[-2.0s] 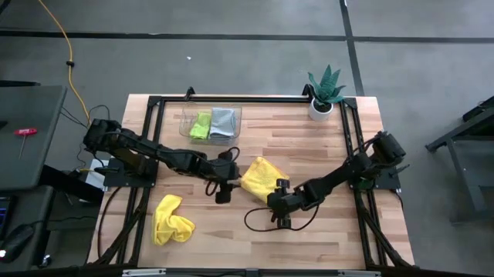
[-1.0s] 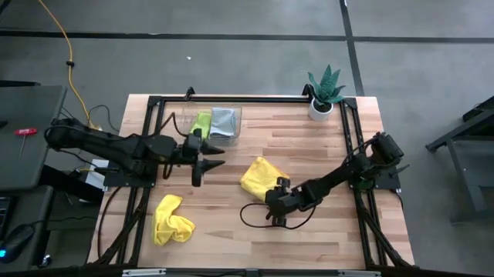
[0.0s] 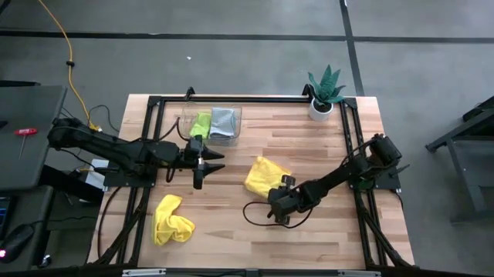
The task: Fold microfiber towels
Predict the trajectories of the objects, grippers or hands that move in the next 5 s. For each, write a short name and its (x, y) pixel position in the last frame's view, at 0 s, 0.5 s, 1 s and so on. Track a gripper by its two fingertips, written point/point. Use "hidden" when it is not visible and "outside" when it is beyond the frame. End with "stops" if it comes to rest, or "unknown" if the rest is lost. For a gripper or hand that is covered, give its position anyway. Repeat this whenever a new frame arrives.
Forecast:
folded yellow towel: (268, 178) (276, 181) (285, 183) (288, 181) (289, 179) (287, 181) (284, 183) (282, 186) (266, 205) (267, 210) (268, 203)
robot's left gripper: (224, 157)/(225, 165) (232, 169)/(233, 177) (236, 178)/(237, 186) (235, 180)/(237, 187) (235, 182)/(236, 189) (235, 182)/(236, 189) (234, 189)/(234, 195) (234, 191)/(233, 198) (231, 199)/(230, 206) (231, 198)/(231, 205) (235, 191)/(234, 200)
robot's right gripper: (279, 203)/(280, 197) (293, 196)/(293, 195) (295, 204)/(295, 204) (290, 193)/(290, 193) (291, 189)/(291, 189) (297, 189)/(297, 189) (296, 184)/(296, 184) (283, 196)/(283, 196) (260, 222)/(260, 222) (274, 224)/(274, 224) (277, 212)/(277, 212)

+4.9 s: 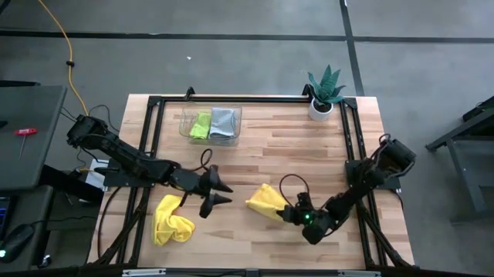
robot's left gripper: (233, 192)/(232, 200) (246, 217)/(246, 218) (259, 205)/(259, 205) (265, 195)/(265, 195) (278, 200)/(278, 200) (279, 195)/(279, 195) (281, 166)/(281, 166) (251, 160)/(251, 160) (226, 153)/(226, 153) (226, 159)/(226, 159) (226, 160)/(226, 160)
robot's right gripper: (278, 213)/(278, 213) (276, 213)/(276, 213) (276, 214)/(276, 214) (278, 216)/(278, 216) (279, 213)/(279, 213) (280, 215)/(282, 215) (286, 207)/(292, 206) (276, 203)/(282, 199) (271, 202)/(277, 198) (271, 201)/(278, 196) (271, 207)/(278, 202)

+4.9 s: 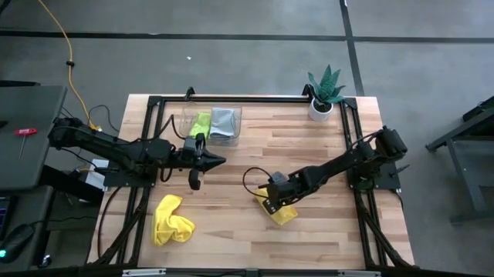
folded yellow towel: (276, 205) (276, 205) (282, 203) (281, 205) (276, 209) (286, 208) (296, 205) (300, 201) (304, 195) stops
robot's left gripper: (226, 160)/(226, 160) (226, 160)/(226, 160) (226, 160)/(226, 160) (226, 161)/(226, 161) (226, 163)/(226, 163) (226, 166)/(226, 166) (225, 167)/(225, 167) (225, 168)/(225, 168) stops
robot's right gripper: (271, 204)/(278, 200) (270, 206)/(275, 203) (273, 203)/(273, 203) (275, 208)/(275, 208) (266, 207)/(266, 207) (286, 205)/(286, 205) (299, 200)/(299, 200) (300, 199)/(302, 198) (305, 192)/(313, 184) (308, 191)/(314, 182) (305, 192)/(310, 185)

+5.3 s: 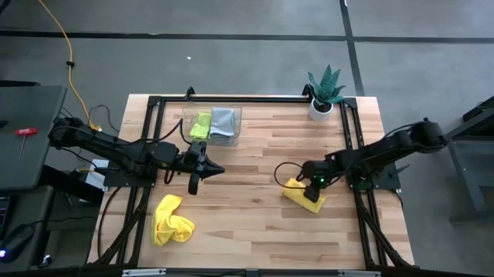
folded yellow towel: (304, 195) (303, 194) (289, 189) (256, 158) (226, 122) (216, 122) (205, 123) stops
robot's left gripper: (225, 171)/(225, 171) (221, 166)/(221, 166) (194, 132)/(194, 132) (183, 117)/(183, 117) (182, 119)/(182, 119) stops
robot's right gripper: (305, 197)/(309, 189) (305, 194)/(307, 192) (290, 196)/(290, 196) (263, 160)/(263, 160) (224, 119)/(224, 119) (199, 116)/(199, 116) (204, 123)/(204, 123) (203, 122)/(204, 123) (207, 116)/(214, 118) (200, 118)/(203, 118) (207, 127)/(207, 127)

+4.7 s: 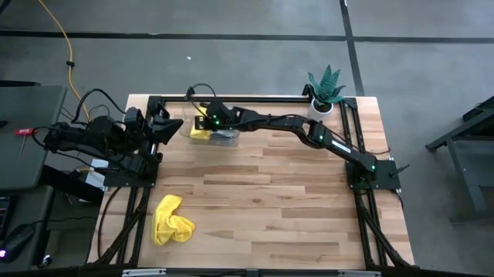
robot's left gripper: (183, 121)/(183, 121) (184, 121)/(184, 121) (185, 122)/(185, 122) (192, 133)/(192, 133) (193, 135)/(193, 135) (205, 144)/(205, 144) (208, 150)/(209, 156) (188, 175)/(192, 186) (180, 194)/(185, 201) (173, 196)/(179, 202) (179, 191)/(184, 197)
robot's right gripper: (202, 124)/(203, 124) (198, 118)/(198, 118) (214, 118)/(214, 118) (229, 149)/(229, 149) (251, 150)/(251, 150) (276, 151)/(276, 151) (278, 151)/(278, 151) (279, 149)/(279, 149) stops

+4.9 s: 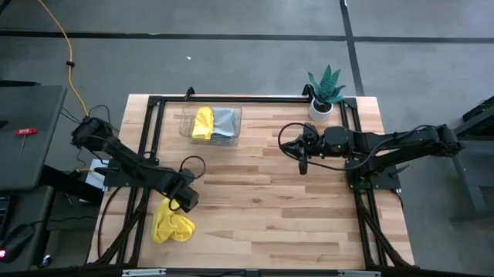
crumpled yellow towel: (171, 221) (171, 221) (176, 216) (214, 191) (239, 175) (240, 172) (240, 171) (240, 170) stops
robot's left gripper: (178, 190)/(183, 196) (182, 196)/(187, 202) (188, 194)/(188, 195) (234, 167)/(234, 168) (237, 155)/(237, 155) (239, 147)/(239, 147) (244, 145)/(244, 145) (243, 144)/(243, 144) (243, 142)/(243, 142) (242, 141)/(242, 141) (234, 136)/(234, 136)
robot's right gripper: (280, 147)/(280, 147) (279, 147)/(279, 147) (279, 148)/(279, 148) (278, 148)/(278, 148) (276, 156)/(276, 155) (271, 200)/(271, 193) (257, 198)/(260, 189) (259, 192)/(264, 185) (266, 193)/(270, 188) (271, 189)/(272, 188) (273, 175)/(273, 175)

